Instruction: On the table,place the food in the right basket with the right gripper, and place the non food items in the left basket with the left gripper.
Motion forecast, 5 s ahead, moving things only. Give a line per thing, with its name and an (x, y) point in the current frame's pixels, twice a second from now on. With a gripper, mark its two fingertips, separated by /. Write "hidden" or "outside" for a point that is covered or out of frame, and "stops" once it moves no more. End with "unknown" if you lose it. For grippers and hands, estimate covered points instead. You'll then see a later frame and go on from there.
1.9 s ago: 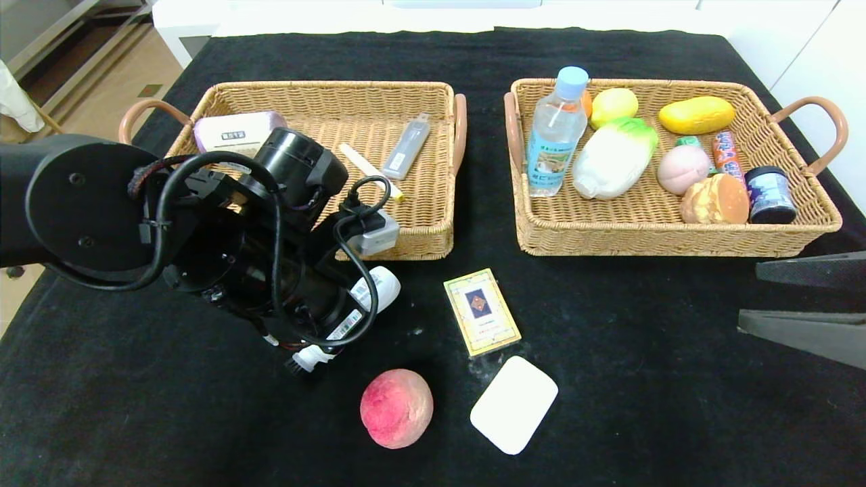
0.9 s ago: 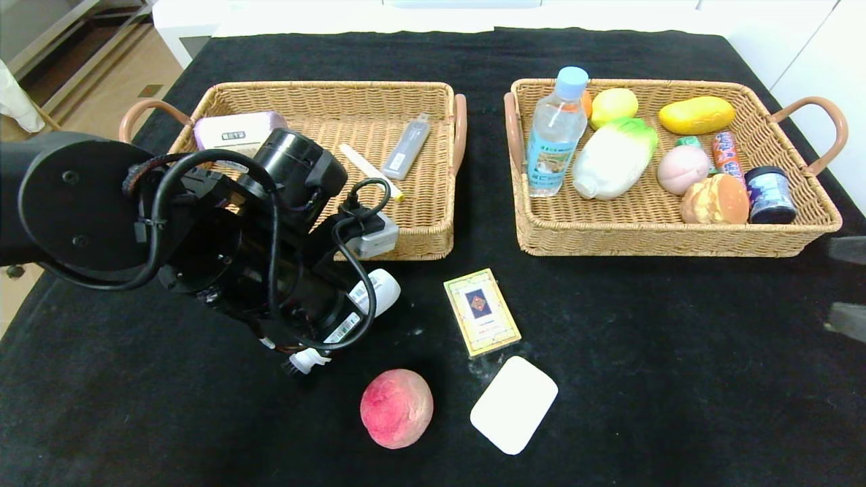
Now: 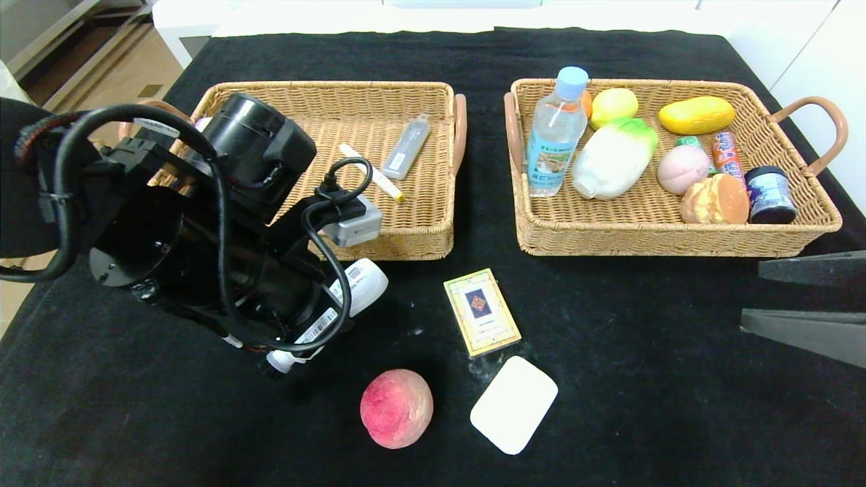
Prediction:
white bottle with black brush tip: (327, 317) (312, 265) (295, 202) (278, 137) (279, 116) (280, 99) (286, 106) (287, 108) (303, 119) (321, 130) (334, 138)
left gripper: (338, 329)/(311, 302) (336, 277)/(300, 251) (322, 215)/(286, 191) (306, 152)/(272, 129) (303, 125)/(273, 106) (302, 103)/(275, 87) (307, 112)/(280, 95) (308, 115)/(281, 97) (316, 118)/(283, 96) (323, 122)/(285, 93) (332, 129)/(289, 96)

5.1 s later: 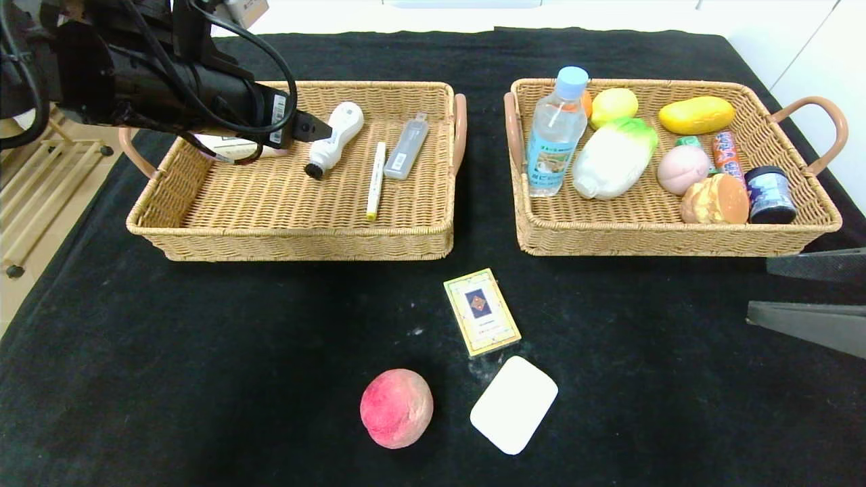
left gripper: (333, 131)/(290, 99) (352, 166)/(304, 126) (361, 239)/(309, 189) (393, 298)/(314, 257) (426, 343)/(331, 313) (439, 375)/(342, 355) (448, 397)/(345, 382) (452, 409)/(346, 395) (452, 411)/(347, 399) (450, 411)/(348, 399) (429, 413)/(356, 402)
right gripper: (747, 313)/(767, 264) (745, 313)/(766, 264) (744, 313)/(765, 264) (745, 311)/(765, 264) (744, 311)/(764, 264) (745, 306)/(765, 259) (751, 291)/(772, 246) (747, 303)/(768, 257) (743, 310)/(765, 264) stops

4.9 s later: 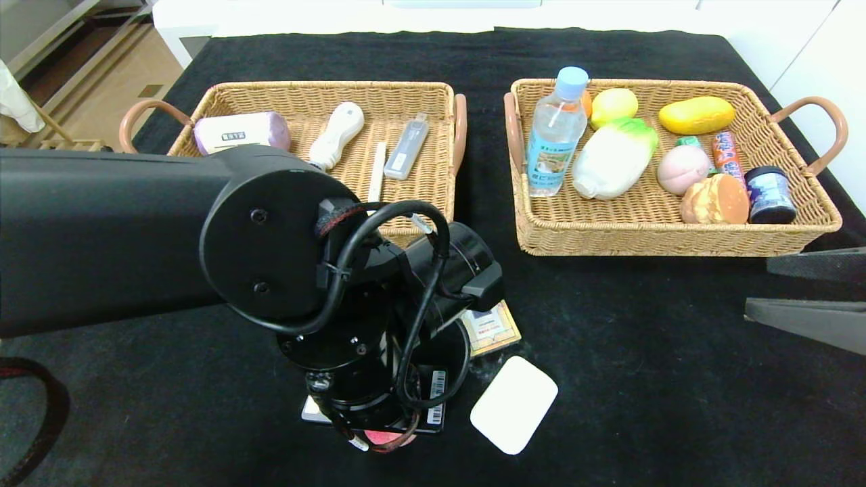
red peach: (392, 409) (392, 409) (413, 353) (434, 295) (461, 232) (515, 161) (540, 155) (554, 154) (563, 155) (573, 157) (570, 177)
left gripper: (429, 413)/(356, 402) (429, 413)/(356, 402) (453, 360)/(381, 344) (479, 303)/(407, 281) (510, 244)/(439, 216) (562, 180)/(497, 150) (582, 172)/(521, 145) (592, 172)/(534, 144) (599, 174)/(544, 145) (606, 176)/(553, 146) (614, 176)/(553, 141)

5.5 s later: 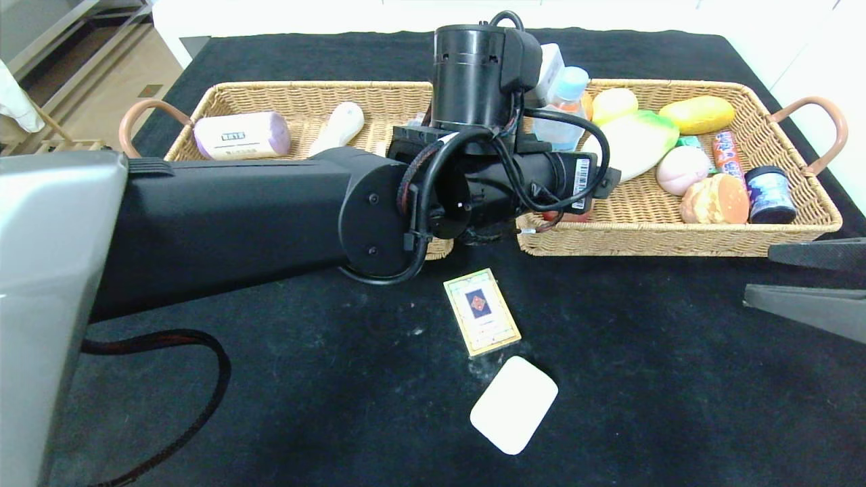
left gripper: (621, 176)/(553, 135) (610, 179)/(540, 138) (572, 193)/(500, 156) (533, 227)/(453, 195) (521, 269)/(431, 248) (527, 296)/(429, 284) (529, 302)/(434, 300) (528, 305)/(438, 307) (527, 309)/(441, 309) (525, 313)/(441, 310) (522, 316)/(441, 310)
right gripper: (744, 295)/(767, 252) (748, 288)/(774, 247) (750, 277)/(779, 239) (747, 279)/(776, 241) (745, 280)/(775, 242) (745, 278)/(776, 240) (748, 272)/(779, 235) stops

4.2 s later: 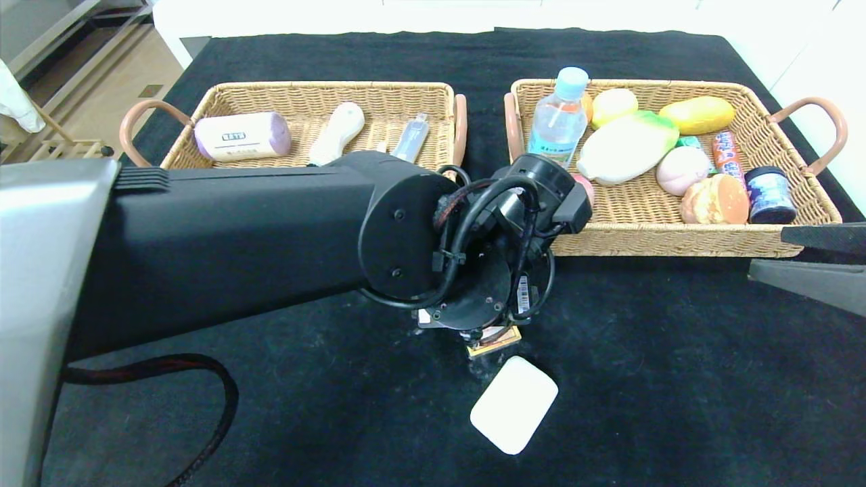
yellow card box: (482, 313) (482, 313) (482, 313) (480, 313) (476, 314) (475, 313) (471, 311) (459, 302) (444, 277) (418, 239) (392, 202)
left gripper: (526, 311)/(441, 310) (524, 314)/(441, 310) (521, 317)/(441, 310) (513, 317)/(446, 310) (505, 317)/(451, 311) (503, 316)/(449, 311) (500, 314)/(443, 309) (493, 307)/(428, 298) (483, 283)/(412, 270) (460, 244)/(392, 225) (432, 207)/(371, 186)

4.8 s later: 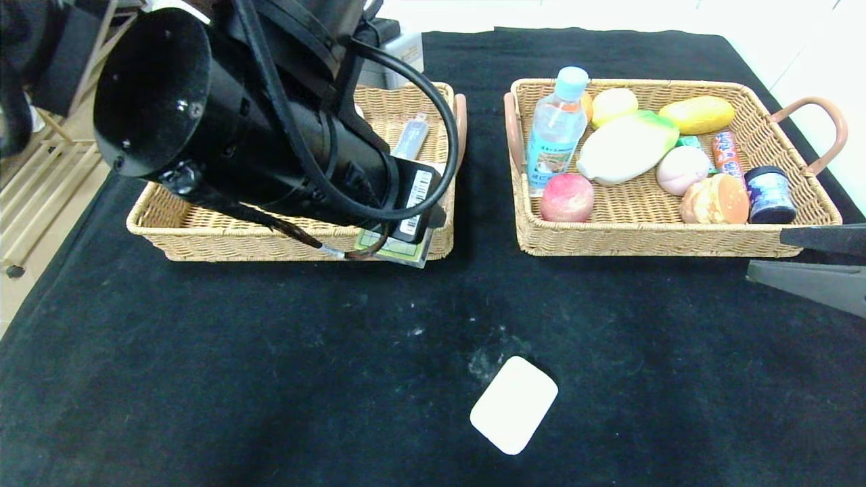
yellow card box: (403, 216) (375, 181) (347, 146) (320, 114) (317, 127) (342, 152) (354, 163) stops
left gripper: (445, 221)/(380, 199) (413, 186)/(357, 166) (381, 152)/(334, 133) (350, 121)/(312, 104) (342, 133)/(306, 115) (347, 131)/(306, 106) (351, 136)/(308, 108) (355, 139)/(312, 112) (390, 156)/(344, 125) (452, 237)/(386, 192) (493, 327)/(460, 282)

